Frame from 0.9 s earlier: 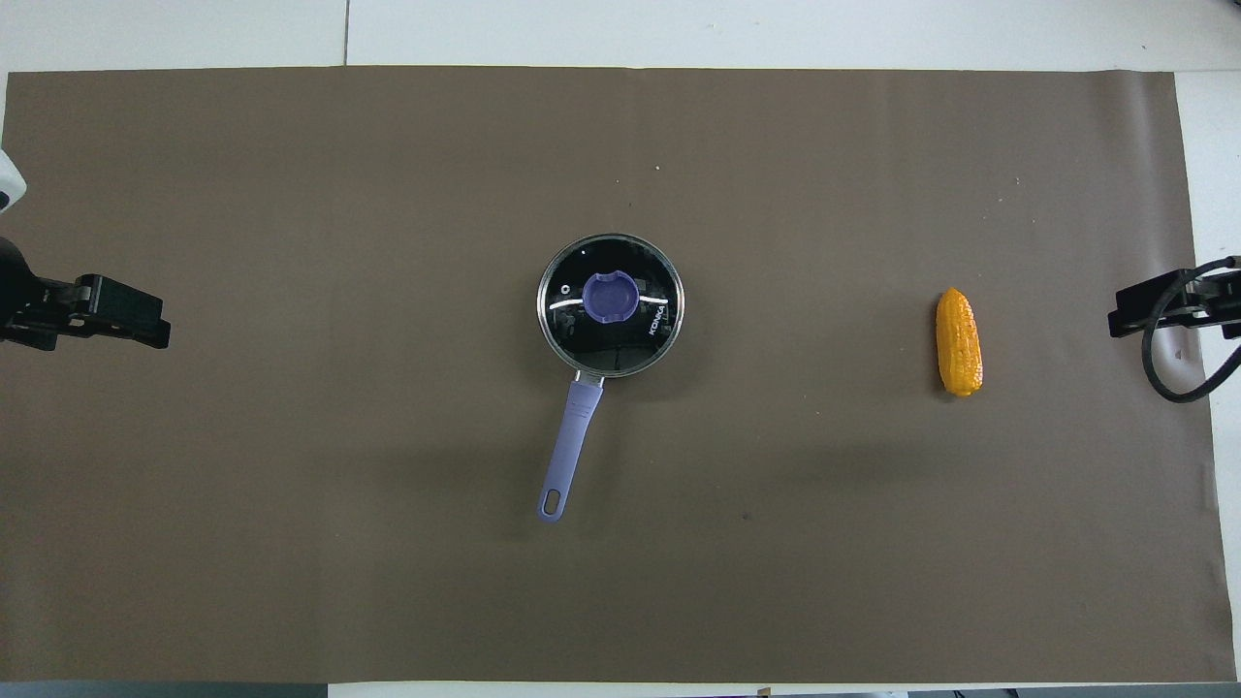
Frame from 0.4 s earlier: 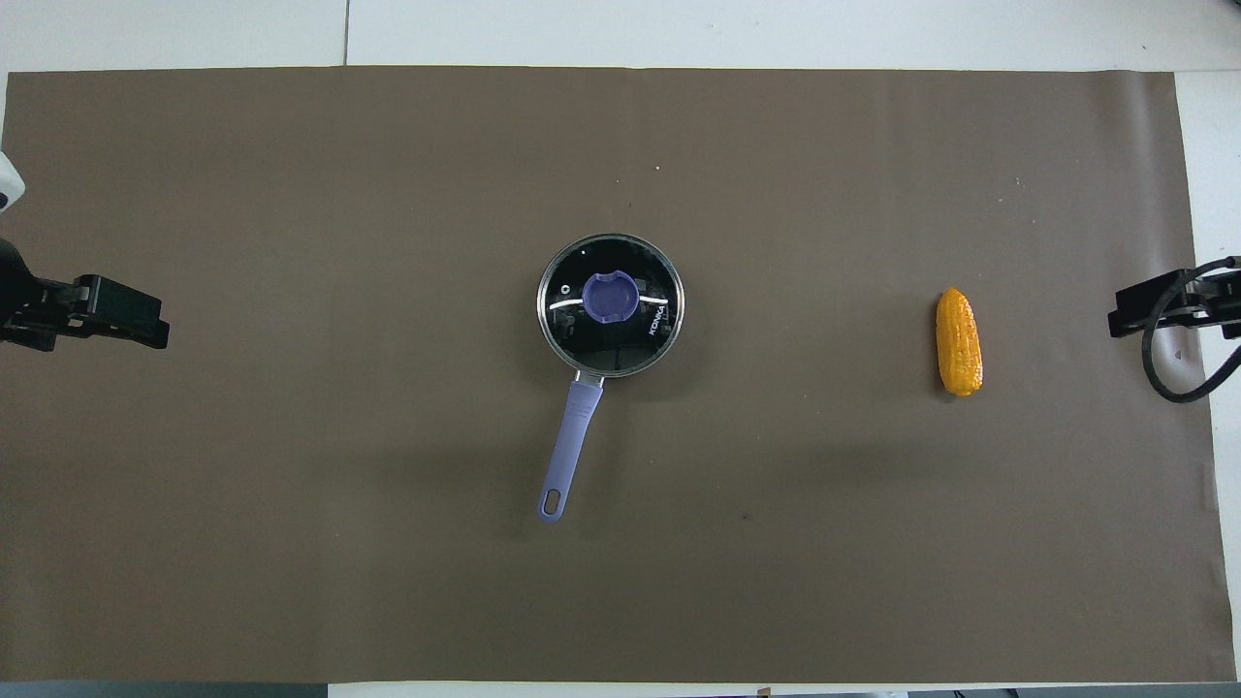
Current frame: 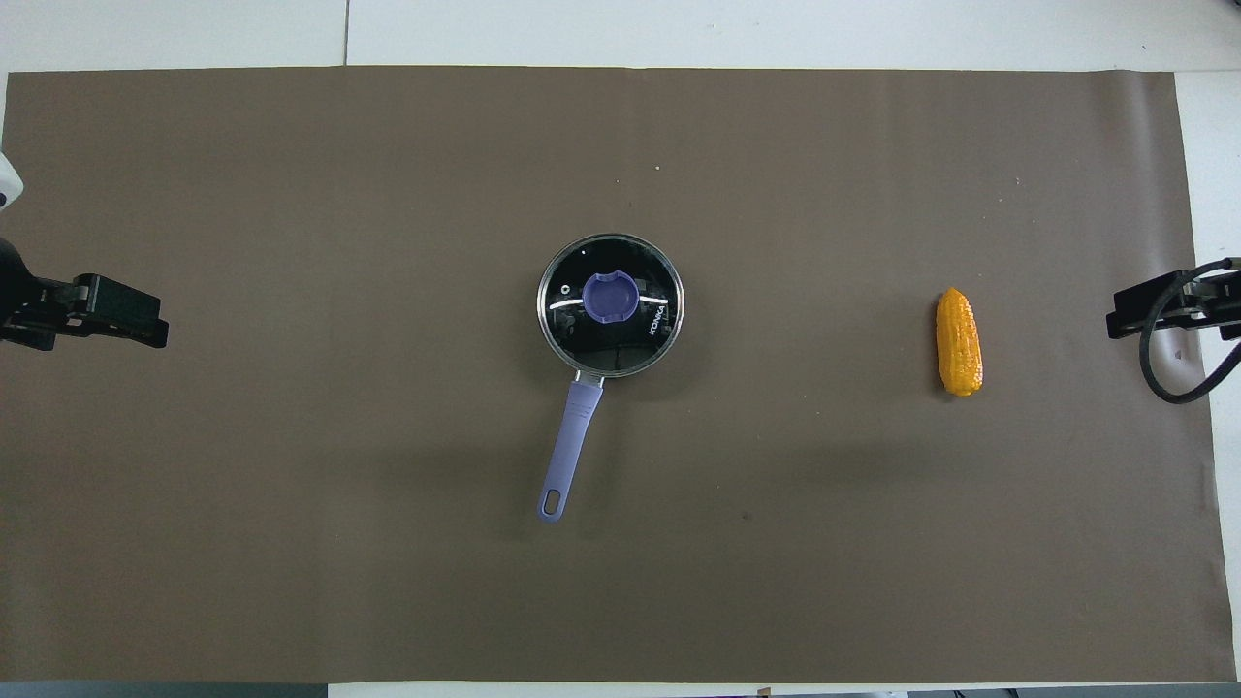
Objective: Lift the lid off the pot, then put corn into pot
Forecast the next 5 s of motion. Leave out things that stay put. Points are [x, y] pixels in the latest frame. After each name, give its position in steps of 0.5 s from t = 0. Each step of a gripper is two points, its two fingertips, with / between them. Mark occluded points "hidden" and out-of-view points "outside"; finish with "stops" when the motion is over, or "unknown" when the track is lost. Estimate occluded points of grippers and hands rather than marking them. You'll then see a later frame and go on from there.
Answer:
glass lid with purple knob: [611, 304] [611, 304] [611, 304] [611, 304] [611, 304] [611, 304] [611, 304] [611, 304] [608, 303] [554, 287] [335, 243]
yellow corn cob: [958, 343] [958, 343] [958, 343] [958, 343] [958, 343] [958, 343] [958, 343] [956, 337] [950, 325] [941, 318] [802, 274]
robot's left gripper: [155, 334]/[48, 337] [367, 307]/[266, 316] [629, 303]/[544, 311] [640, 292]/[561, 300] [641, 292]/[564, 299] [640, 293]/[566, 300] [638, 298]/[576, 302] [637, 301]/[584, 304] [638, 299]/[584, 303] [605, 283]/[545, 290] [359, 227]/[294, 233]
robot's right gripper: [1223, 326]/[1117, 326] [1148, 311]/[1057, 312] [1035, 356]/[968, 358] [1011, 358]/[953, 360] [986, 357]/[931, 361] [984, 367]/[932, 370] [977, 368]/[937, 371] [972, 367]/[940, 369] [967, 353]/[935, 356] [970, 353]/[936, 357] [822, 301]/[786, 307]

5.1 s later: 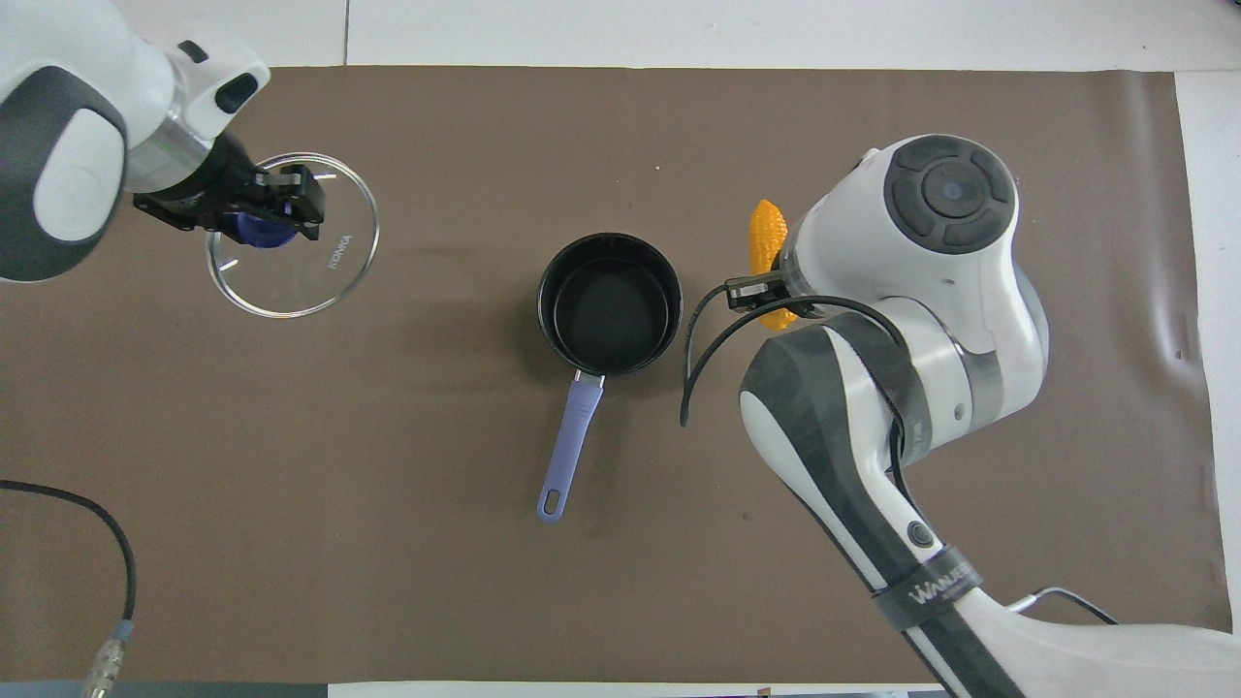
glass lid with purple knob: [293, 235] [202, 263] [219, 296] [239, 326] stops
yellow corn cob: [774, 266] [647, 269] hidden hidden hidden [620, 318] stops
robot's left gripper: [312, 229]/[249, 233] [208, 278]/[154, 277] [235, 307]/[186, 305] [247, 327]/[199, 325] [254, 327]/[197, 325] [244, 309]/[173, 305] [177, 279]/[85, 279] [142, 332]/[38, 336] [150, 343]/[41, 343] [179, 366]/[76, 367] [156, 354]/[50, 358]
robot's right gripper: [795, 297]/[759, 303] [636, 311]/[603, 315] [634, 319]/[601, 323] [634, 329]/[602, 331] [669, 303]/[597, 306] [947, 225]/[850, 230] [1161, 263]/[1051, 268] [1187, 305]/[1078, 308] [1190, 322]/[1081, 325] [1220, 330]/[1111, 328] [1228, 330]/[1118, 328]

